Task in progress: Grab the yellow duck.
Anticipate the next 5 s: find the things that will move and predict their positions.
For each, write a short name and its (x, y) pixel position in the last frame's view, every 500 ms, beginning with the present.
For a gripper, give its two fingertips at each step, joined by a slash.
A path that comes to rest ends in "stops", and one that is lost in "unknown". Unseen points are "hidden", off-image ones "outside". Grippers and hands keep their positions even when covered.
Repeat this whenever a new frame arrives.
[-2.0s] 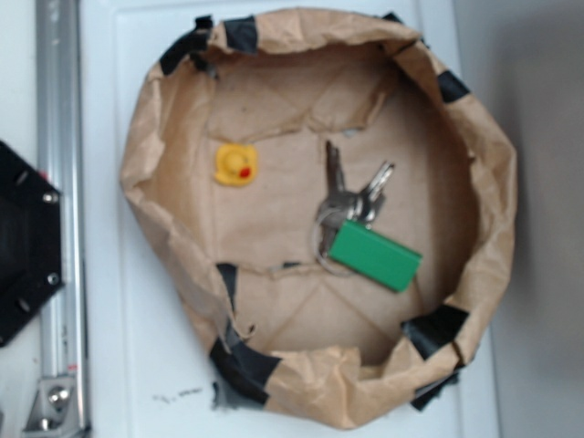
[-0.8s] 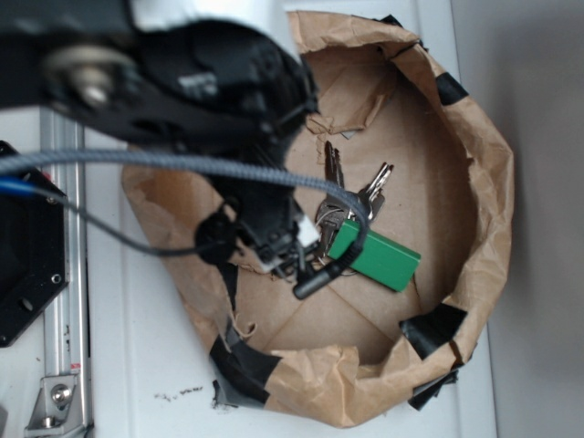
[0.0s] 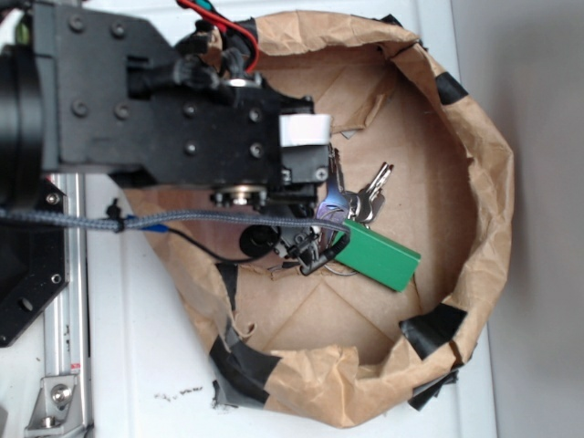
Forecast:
yellow rubber duck: hidden hidden hidden hidden hidden hidden hidden (265, 170) (282, 162) stops
black robot gripper: (290, 128)/(301, 224) (283, 127)/(295, 224) (248, 126)/(265, 224) (248, 116)/(271, 214) (251, 120)/(272, 217) (245, 139)/(263, 227) (242, 151)/(257, 230) (248, 140)/(255, 202) (255, 135)/(260, 187) (255, 131)/(261, 186) (255, 111)/(272, 187)

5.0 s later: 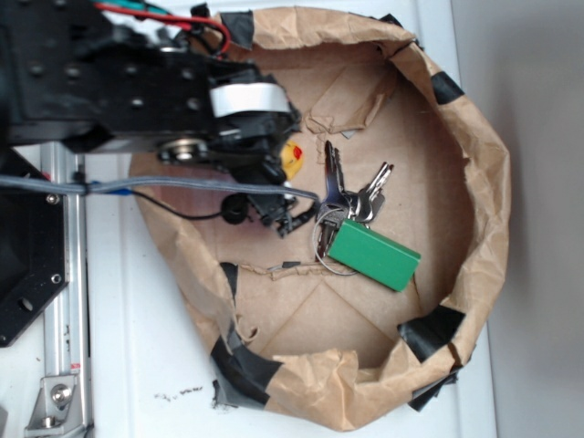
yellow rubber duck: (282, 162) hidden hidden hidden hidden hidden (274, 160) (266, 166) stops
black robot gripper: (255, 111)/(272, 187) (284, 123)/(298, 210) (292, 135)/(307, 222) (290, 134)/(306, 222) (295, 124)/(309, 209) (303, 115)/(313, 187) (310, 111)/(315, 167) (300, 116)/(304, 167) (294, 113)/(303, 172) (286, 108)/(305, 184) (278, 110)/(299, 191)

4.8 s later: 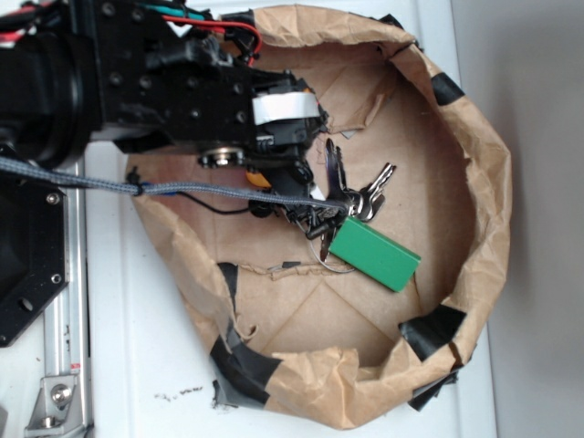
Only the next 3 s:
yellow rubber duck: (264, 167) (264, 167) hidden hidden hidden hidden (286, 170)
black robot gripper: (281, 109)/(301, 190) (276, 114)/(297, 193) (278, 127)/(295, 201) (281, 134)/(295, 202) (285, 135)/(297, 198) (306, 120)/(316, 197) (327, 105)/(335, 196)

